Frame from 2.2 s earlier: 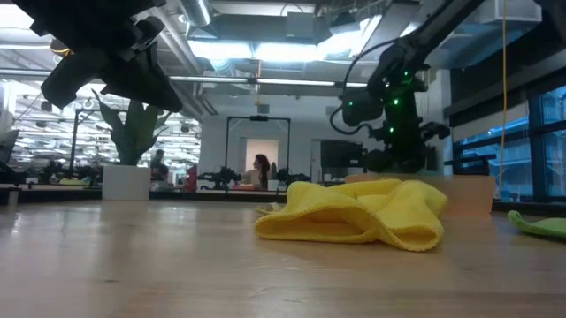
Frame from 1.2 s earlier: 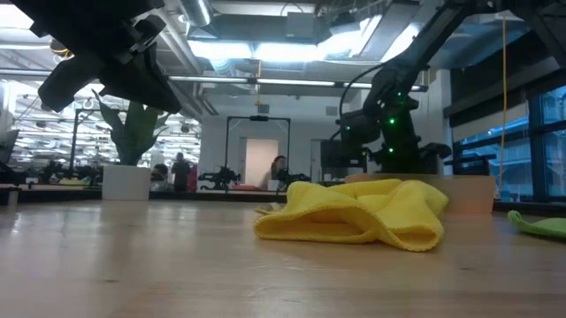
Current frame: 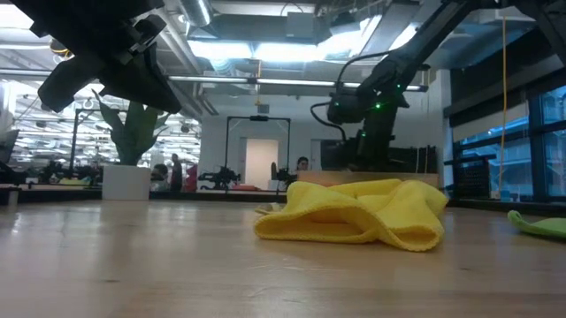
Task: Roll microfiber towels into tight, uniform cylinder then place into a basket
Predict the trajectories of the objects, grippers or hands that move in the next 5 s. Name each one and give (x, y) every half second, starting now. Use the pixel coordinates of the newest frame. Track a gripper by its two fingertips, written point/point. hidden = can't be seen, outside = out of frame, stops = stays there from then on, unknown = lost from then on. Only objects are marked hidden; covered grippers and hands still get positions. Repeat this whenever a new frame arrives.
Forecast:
robot's left gripper: (177, 109)/(177, 110) (177, 109)/(177, 110) (181, 112)/(181, 112) (192, 128)/(192, 128) (192, 127)/(192, 127) (192, 126)/(192, 127) (190, 99)/(190, 99) (140, 99)/(140, 99) (102, 86)/(101, 86) (119, 70)/(118, 70) (105, 73)/(105, 73)
robot's right gripper: (358, 203)/(360, 203) (339, 196)/(350, 199) (334, 167)/(345, 169) (377, 174)/(387, 171) (372, 193)/(382, 190) (364, 196)/(375, 197) (364, 153)/(374, 151) (354, 114)/(365, 112) (316, 78)/(328, 85) (340, 141)/(347, 144) (379, 191)/(369, 187)

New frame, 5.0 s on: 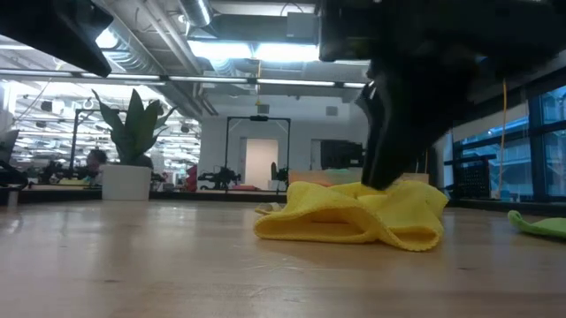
robot's left gripper: (105, 73)/(105, 73) (91, 67)/(90, 67) stops
robot's right gripper: (379, 191)/(369, 187) (357, 205)/(345, 199) (359, 204)/(352, 201) (363, 206)/(362, 205) (374, 159)/(374, 159) (345, 161)/(344, 161) (353, 171)/(351, 171) (364, 174)/(360, 175) (369, 197)/(359, 193) (362, 213)/(349, 206) (366, 219)/(354, 215)

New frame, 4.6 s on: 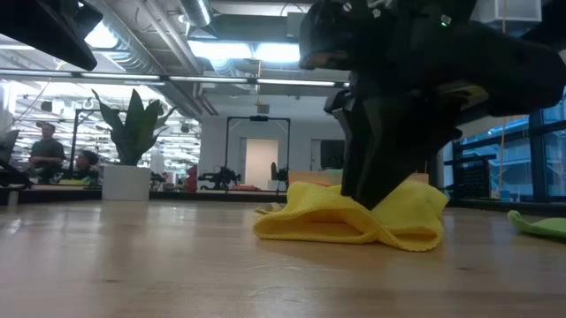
yellow microfiber towel: (354, 215) (354, 215) (359, 216) (336, 178) (312, 148) (305, 152) (286, 150) (272, 148) (272, 148) (270, 147) (261, 141)
robot's left gripper: (89, 66)/(89, 65) (89, 66)/(88, 65) (89, 66)/(88, 65) (90, 65)/(89, 65) (108, 62)/(107, 62) (112, 79)/(111, 79) (136, 81)/(121, 83) (180, 104)/(178, 103) (200, 134)/(202, 134) (177, 155)/(179, 154) (176, 158)/(178, 158)
robot's right gripper: (361, 212)/(347, 205) (374, 227)/(363, 224) (381, 217)/(380, 217) (349, 85)/(349, 85) (310, 25)/(310, 25) (286, 31)/(286, 31) (255, 24)/(255, 24) (254, 23)/(254, 23) (253, 22)/(253, 22) (252, 21)/(252, 21) outside

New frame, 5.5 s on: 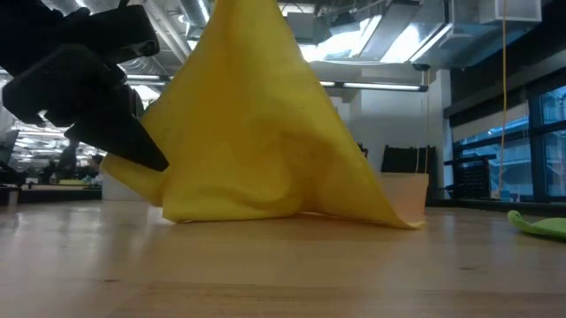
yellow microfiber towel: (248, 133) (242, 127) (221, 110) (230, 98) (235, 95) (210, 106) (167, 130) (158, 143) (153, 167) (156, 188) (161, 190)
robot's left gripper: (163, 165)/(163, 167) (147, 148)/(147, 148) (143, 27)/(143, 27) outside outside (96, 22)/(96, 22) outside outside outside outside outside
robot's right gripper: outside outside outside outside outside outside (349, 35)/(348, 35) (381, 49)/(380, 49) (357, 73)/(356, 74) (300, 100)/(300, 100) (304, 110)/(304, 110)

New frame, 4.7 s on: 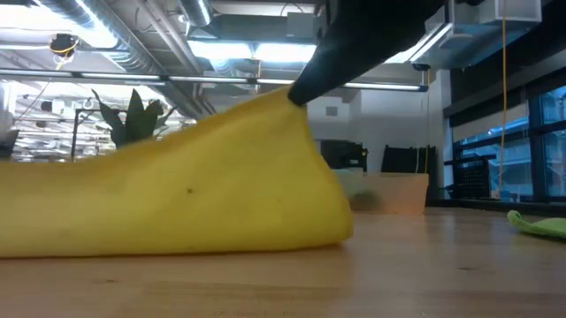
yellow microfiber towel: (159, 193) (162, 189) (166, 185) (169, 177) (167, 172) (170, 178) (173, 183) (154, 191) (154, 203) stops
robot's left gripper: outside outside (24, 164)/(24, 164) (55, 125)/(55, 125) (71, 122)/(71, 122) (84, 139)/(84, 139) (92, 152)/(92, 152) (99, 154)/(99, 154) (110, 154)/(110, 159) (112, 174)/(111, 177) (70, 206)/(67, 211)
robot's right gripper: (295, 101)/(294, 102) (299, 110)/(299, 110) (312, 110)/(312, 110) (308, 124)/(308, 124) (306, 129)/(306, 128) (307, 136)/(307, 136) (307, 140)/(307, 140) (307, 145)/(309, 141) (305, 147)/(310, 139) (282, 155)/(284, 155) (280, 193)/(279, 191)

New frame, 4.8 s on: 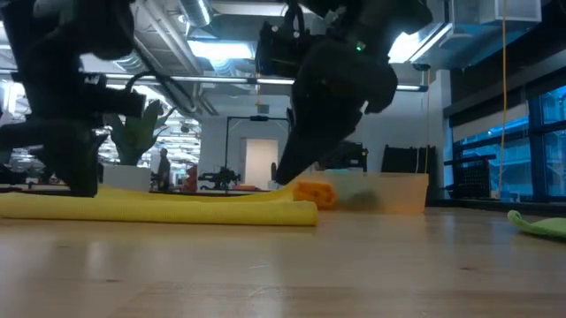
yellow microfiber towel: (156, 206) (150, 207) (154, 210) (150, 212) (143, 215) (137, 217) stops
robot's left gripper: (90, 195)/(86, 199) (53, 210)/(48, 214) (15, 217)/(6, 219) outside outside outside outside outside outside outside outside
robot's right gripper: (278, 184)/(278, 182) (277, 192)/(279, 189) (286, 197)/(286, 194) (298, 211)/(297, 207) (302, 239)/(300, 230) (303, 227)/(303, 215) (294, 196)/(295, 185) (264, 181)/(265, 176) (269, 229)/(270, 219) (278, 226)/(279, 216) (272, 215)/(275, 204)

